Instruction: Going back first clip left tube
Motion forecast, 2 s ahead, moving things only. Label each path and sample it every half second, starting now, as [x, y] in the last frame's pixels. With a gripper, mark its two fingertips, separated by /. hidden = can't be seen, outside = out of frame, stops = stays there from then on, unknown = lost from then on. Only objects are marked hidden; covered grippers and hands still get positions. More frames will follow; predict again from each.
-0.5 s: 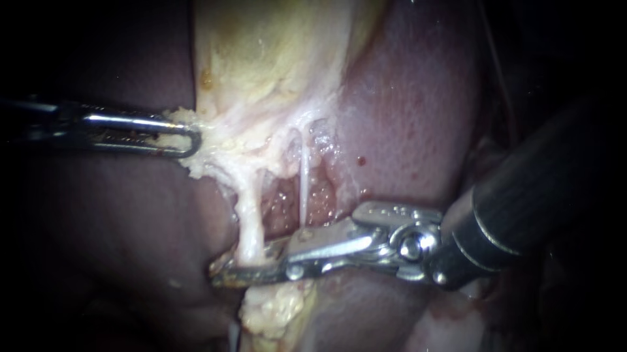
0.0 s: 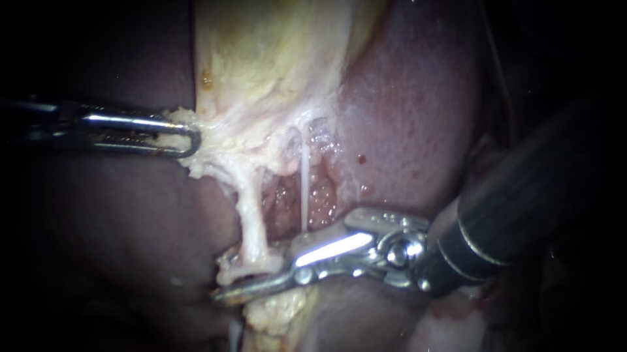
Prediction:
white surgical clip: [250, 269] [254, 240] [257, 245] stops
right gripper: [219, 260]/[214, 297] [237, 219]/[218, 262] [260, 212]/[248, 263] [323, 187]/[319, 246] [358, 175]/[358, 237]

